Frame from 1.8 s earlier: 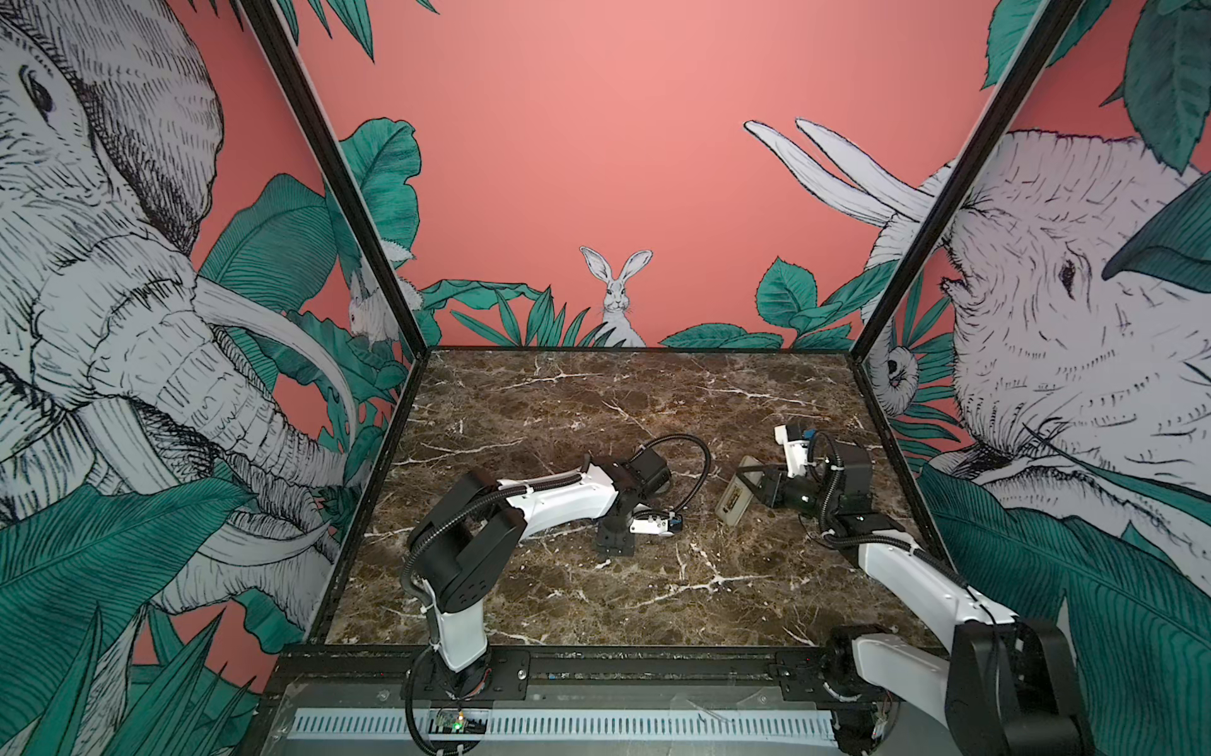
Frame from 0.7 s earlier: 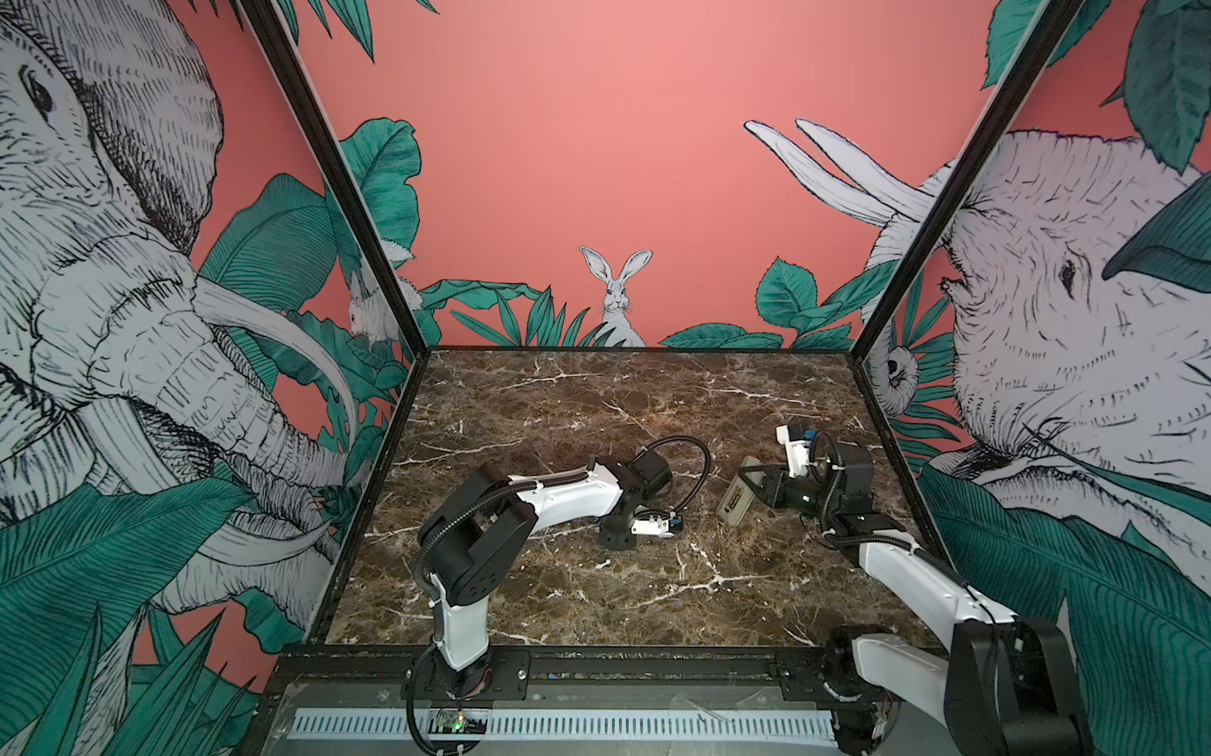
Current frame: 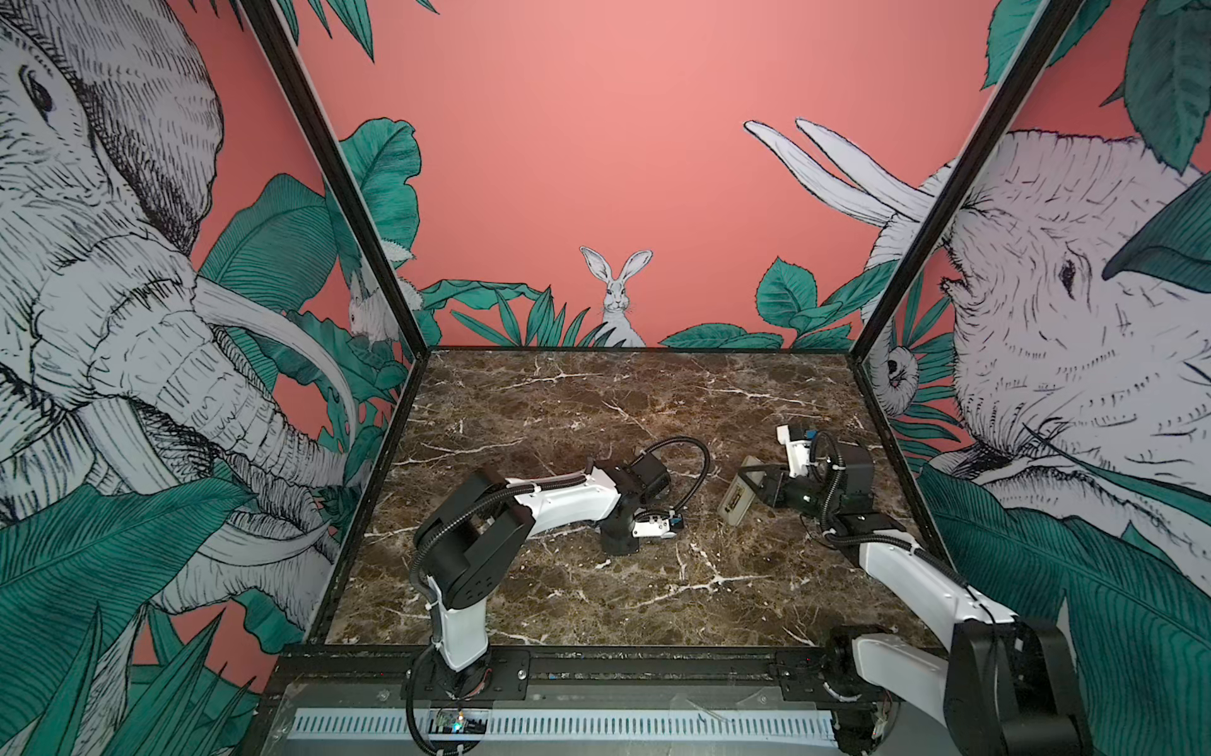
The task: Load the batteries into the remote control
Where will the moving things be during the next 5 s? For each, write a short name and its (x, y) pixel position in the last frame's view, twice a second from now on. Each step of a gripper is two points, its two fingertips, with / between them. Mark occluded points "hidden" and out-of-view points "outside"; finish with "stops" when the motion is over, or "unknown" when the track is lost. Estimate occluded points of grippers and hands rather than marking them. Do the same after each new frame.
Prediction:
left gripper: (607, 550)/(626, 548) (611, 552)/(628, 544) (621, 550)/(634, 541) (622, 552)/(632, 541) (623, 555)/(629, 545) (621, 557)/(627, 551) (621, 558)/(626, 552) (626, 558)/(631, 552) (631, 551)/(637, 545) (638, 548)/(643, 542) (655, 542)/(660, 537)

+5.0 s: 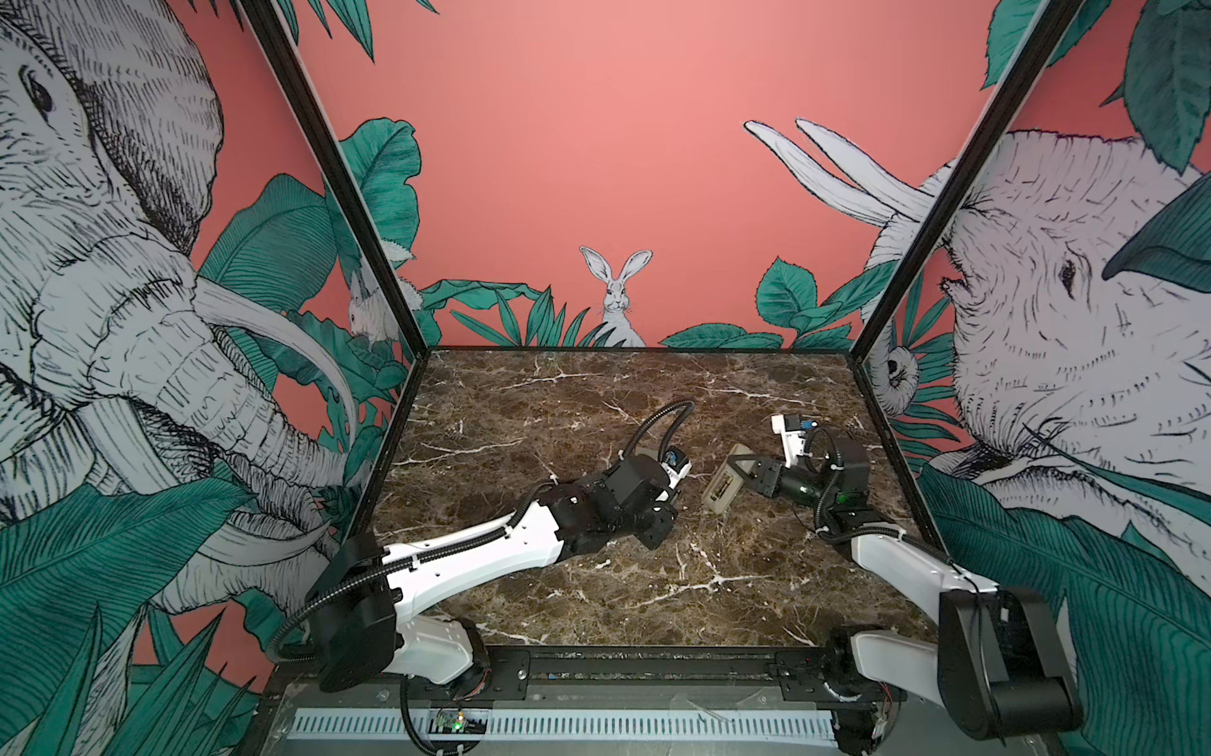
left gripper: (655, 542)/(660, 537) (666, 544)/(672, 539) (694, 528)/(700, 522) (703, 522)/(708, 516) (704, 519)/(710, 513) (704, 517)/(710, 511) (704, 513)/(710, 507) stops

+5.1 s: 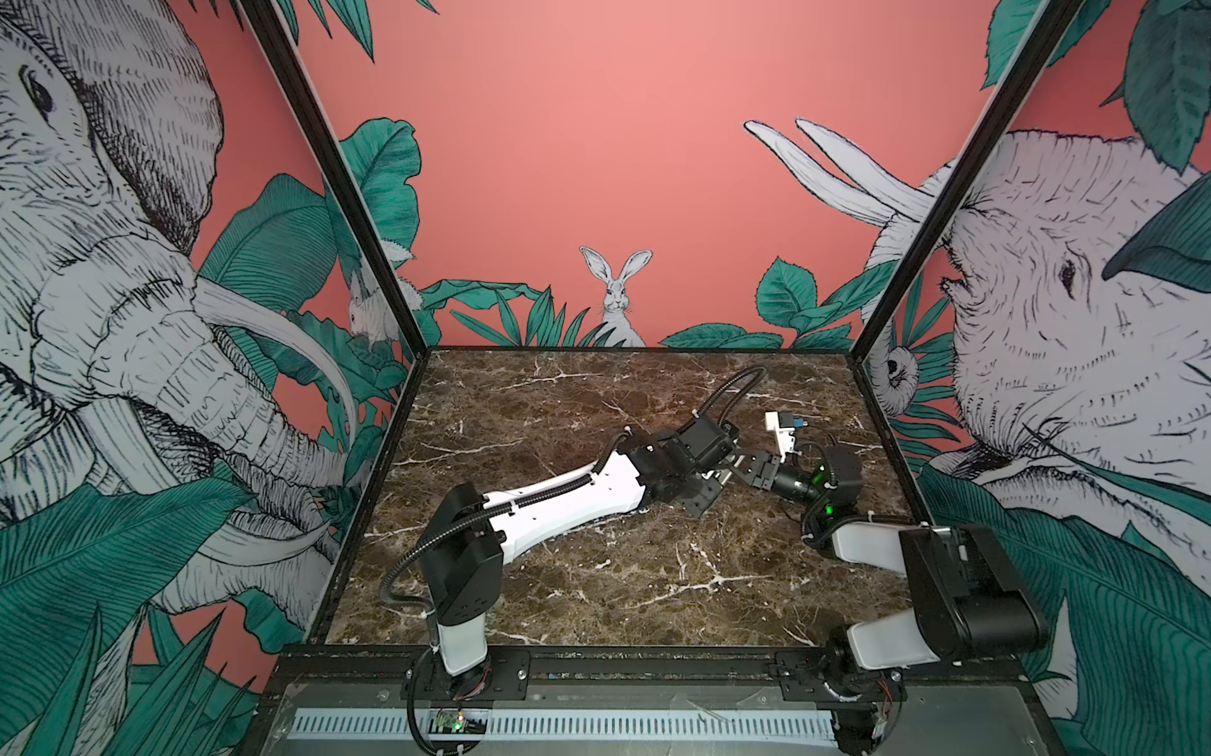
grey remote control: (721, 474) (716, 477) (710, 483) (705, 490) (698, 510) stops
small battery: hidden (708, 486) (705, 490) (701, 497) (694, 517) hidden hidden hidden hidden hidden hidden
left gripper: (700, 507)/(708, 499) (687, 509)/(701, 494) (669, 520)/(685, 504) (649, 535)/(666, 522) (633, 558)/(652, 551) (636, 564)/(651, 561) (645, 563)/(657, 561) (655, 561)/(662, 561) (656, 562)/(664, 562) (661, 559)/(668, 559) (666, 556)/(673, 555)
right gripper: (727, 455)/(732, 469) (718, 455)/(725, 469) (712, 459)/(720, 472) (707, 466)/(714, 479) (698, 483)/(706, 495) (694, 490)/(702, 501) stops

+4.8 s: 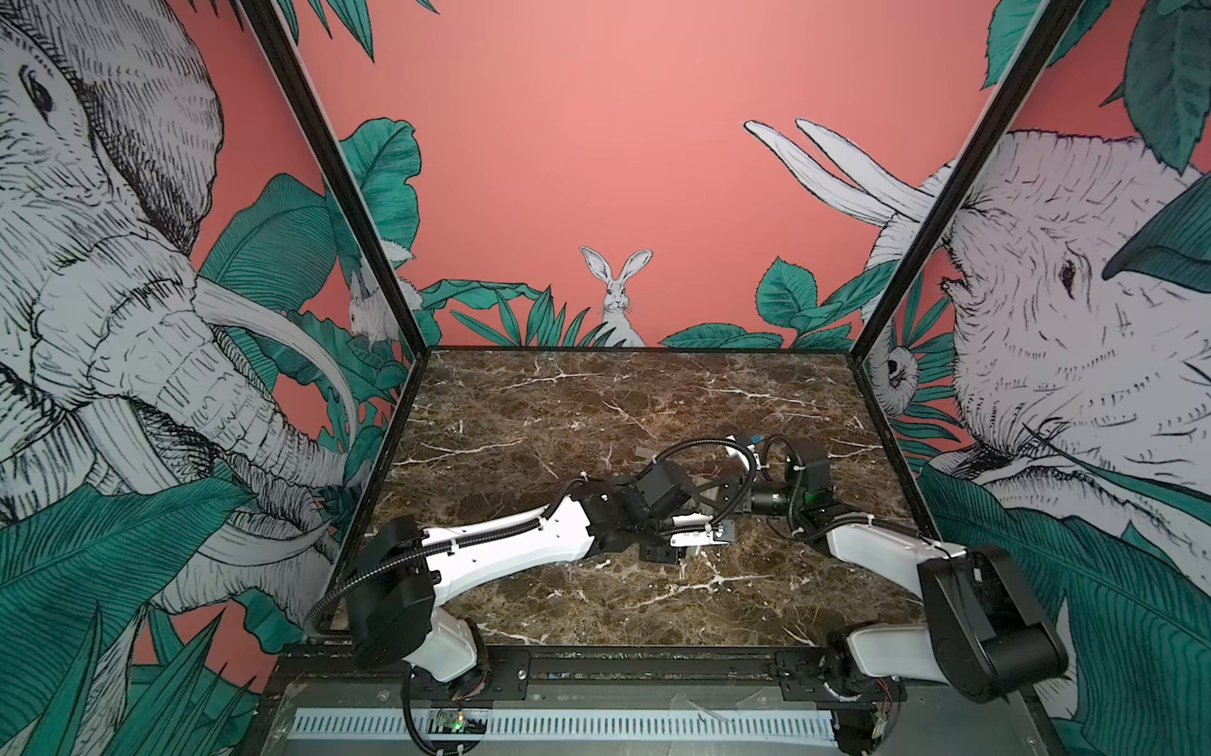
left gripper: (664, 558)/(672, 558) (668, 553)/(675, 552) (670, 549)/(677, 547) (669, 547)/(676, 544) (659, 517)/(669, 508) (645, 467)/(661, 454) (646, 446)/(663, 433) (649, 449)/(668, 436) (649, 455)/(668, 442) (645, 466)/(664, 453) (645, 471)/(662, 458)
right gripper: (693, 491)/(700, 503) (691, 491)/(699, 503) (691, 491)/(698, 503) (691, 495)/(698, 506) (703, 489)/(711, 500) (716, 484)/(722, 496) stops

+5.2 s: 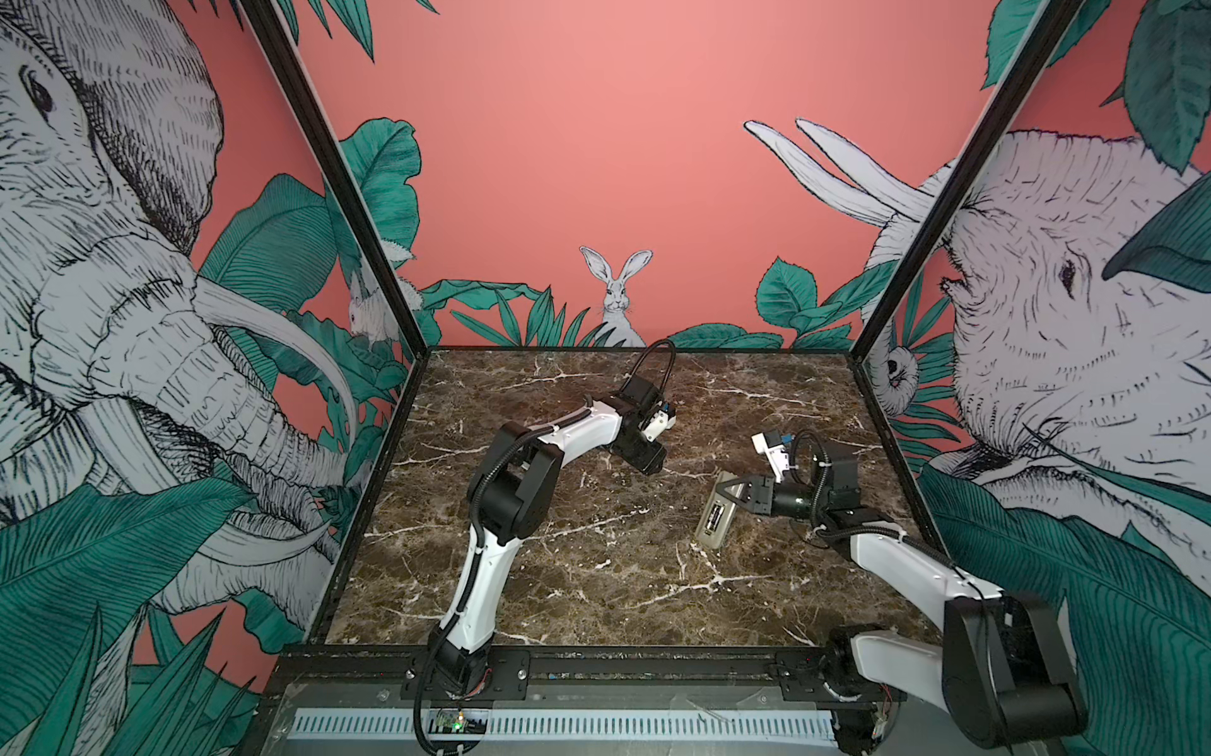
left gripper: (645, 472)/(662, 459) (645, 472)/(662, 459) (645, 471)/(662, 457) (653, 476)/(666, 465) (655, 476)/(666, 467) (654, 479)/(665, 470) (653, 487)/(664, 478) (651, 495)/(663, 486) (673, 516)/(684, 506) (692, 527)/(703, 517) (699, 526)/(710, 517)

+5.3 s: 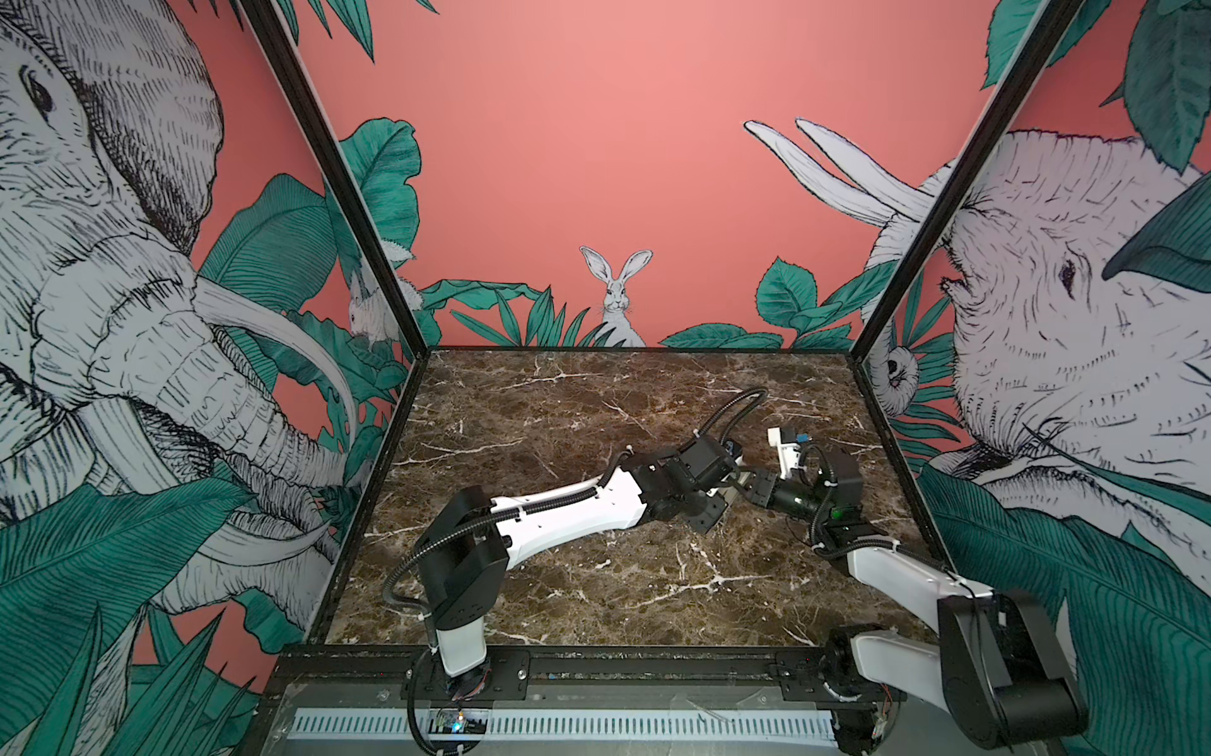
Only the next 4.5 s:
left gripper: (702, 527)/(713, 518) (704, 527)/(715, 518) (704, 527)/(715, 518) (704, 527)/(715, 518) (704, 525)/(715, 516) (706, 524)/(717, 514) (706, 524)/(717, 514) (706, 524)/(719, 512) (706, 522)/(723, 507) (671, 543)/(690, 527)

